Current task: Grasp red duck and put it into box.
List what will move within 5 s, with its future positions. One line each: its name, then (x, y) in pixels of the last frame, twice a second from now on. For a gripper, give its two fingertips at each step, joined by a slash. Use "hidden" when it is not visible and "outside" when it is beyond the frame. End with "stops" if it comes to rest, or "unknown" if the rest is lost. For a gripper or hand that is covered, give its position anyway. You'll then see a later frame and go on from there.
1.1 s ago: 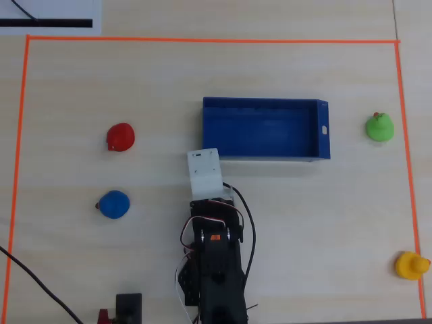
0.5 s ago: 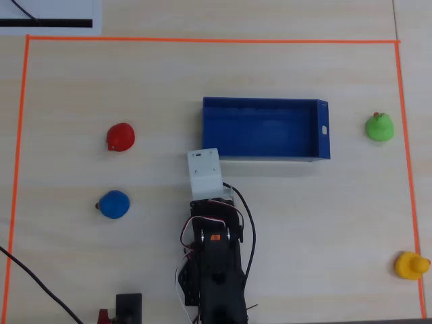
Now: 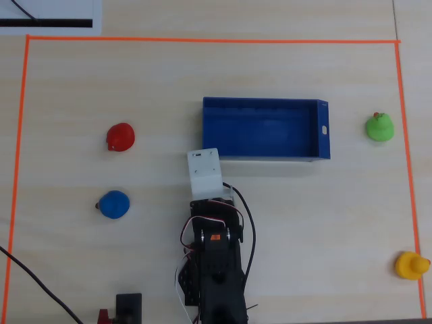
red duck: (121, 137) (121, 137) (121, 137) (121, 137) (121, 137) (121, 137) hidden hidden (124, 134) (179, 121) (234, 107)
gripper: (212, 200)/(211, 200) (212, 200)/(211, 200) (212, 200)/(211, 200) (212, 200)/(211, 200) (211, 200)/(205, 201) (178, 169)/(168, 172) (124, 144)/(97, 155) (130, 131)/(103, 139) (138, 133)/(112, 139) (136, 127)/(130, 128) (164, 89)/(158, 89)

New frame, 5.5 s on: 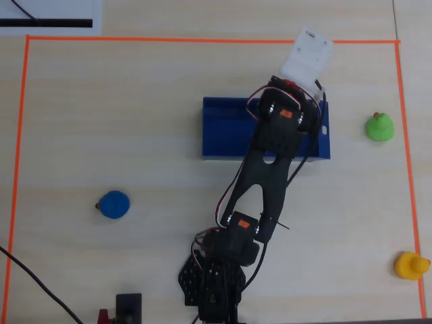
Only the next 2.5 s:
red duck: (289, 93) (275, 127) hidden hidden hidden (236, 126)
gripper: (286, 95)/(281, 91) (282, 135)/(277, 132) (271, 126)/(265, 123) (269, 122)/(255, 113) (213, 171)/(213, 171) (206, 198)/(206, 198)

